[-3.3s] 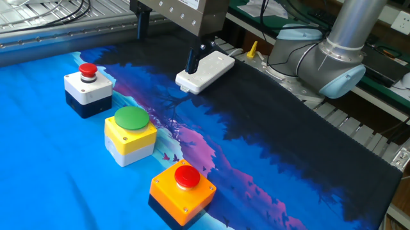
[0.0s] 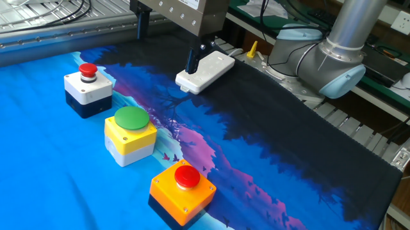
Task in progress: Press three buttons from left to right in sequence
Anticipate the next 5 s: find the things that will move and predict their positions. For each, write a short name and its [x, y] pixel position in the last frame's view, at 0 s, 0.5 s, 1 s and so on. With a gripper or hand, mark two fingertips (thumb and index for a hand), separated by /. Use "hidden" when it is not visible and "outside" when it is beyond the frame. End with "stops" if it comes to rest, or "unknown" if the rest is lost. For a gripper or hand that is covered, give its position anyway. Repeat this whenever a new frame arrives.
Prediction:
robot gripper: [141, 38]/[190, 72] [141, 38]/[190, 72] [141, 38]/[190, 72] [142, 38]/[191, 71] [146, 36]/[195, 70] [155, 43]/[202, 78] [171, 57]/[216, 89] [174, 63]/[224, 95] [160, 60]/[214, 94] [155, 53]/[201, 88] [157, 51]/[200, 86]

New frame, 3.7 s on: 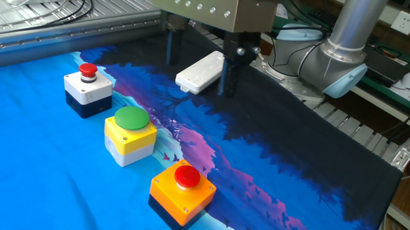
robot gripper: [171, 63]/[224, 96] [152, 57]/[207, 93] [156, 51]/[199, 87] [157, 50]/[200, 85] [154, 50]/[201, 86] [147, 53]/[202, 88] [123, 41]/[186, 78] [127, 25]/[184, 56] [145, 41]/[175, 58] [154, 46]/[169, 56] [158, 42]/[165, 45]
human hand: outside outside outside outside outside outside [114, 86]/[121, 30] [88, 89]/[114, 46] outside outside outside

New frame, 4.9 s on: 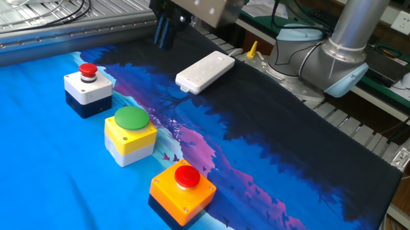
robot gripper: [158, 45]/[164, 48] [162, 33]/[167, 36] [168, 31]/[173, 33] [169, 31]/[174, 33] [174, 33]/[179, 35] [176, 35]/[181, 37] [162, 27]/[167, 29] [133, 15]/[138, 17] [116, 22]/[120, 23] [103, 32]/[107, 34] [93, 41]/[97, 43]

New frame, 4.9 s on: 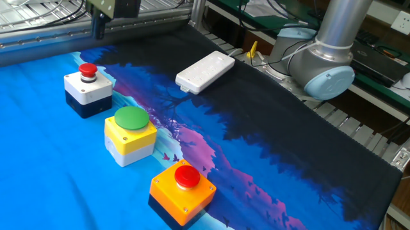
white and black box with red button: [88, 91] [88, 91] [88, 91] [88, 91] [88, 91] [88, 91] [88, 91] [88, 91] [88, 91] [90, 91] [99, 89]
robot gripper: [95, 38]/[99, 40] [86, 51]/[90, 53] [78, 56]/[82, 58] [76, 57]/[81, 59] [84, 59]/[88, 61] [102, 56]/[107, 58] [92, 56]/[97, 58] [92, 60]/[97, 63] [86, 67]/[90, 69] [83, 70]/[88, 73] [89, 66]/[93, 68]

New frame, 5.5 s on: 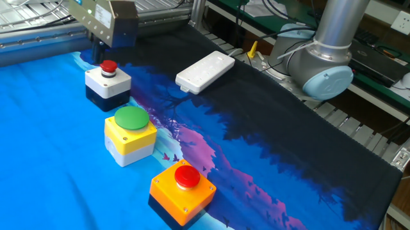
yellow box with green button: [130, 136] [130, 136] [130, 136] [130, 136] [130, 136] [130, 136] [132, 136] [135, 135] [163, 127] [177, 123] [177, 123]
robot gripper: [94, 61]/[99, 63] [106, 67]/[110, 70] [109, 67]/[114, 69] [114, 69]/[118, 71] [122, 81]/[126, 84] [130, 93]/[135, 96] [125, 105]/[130, 108] [119, 119]/[124, 123] [122, 92]/[127, 95] [126, 79]/[131, 82] [131, 81]/[135, 83]

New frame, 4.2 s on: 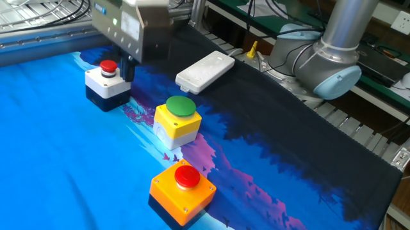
robot gripper: [124, 79]/[128, 81] [128, 80]/[132, 83] [132, 81]/[137, 84] [130, 83]/[135, 85] [127, 84]/[131, 86] [127, 82]/[132, 85] [113, 67]/[117, 70] [120, 72]/[124, 74] [146, 95]/[151, 97] [172, 121]/[177, 125] [185, 134]/[189, 137]

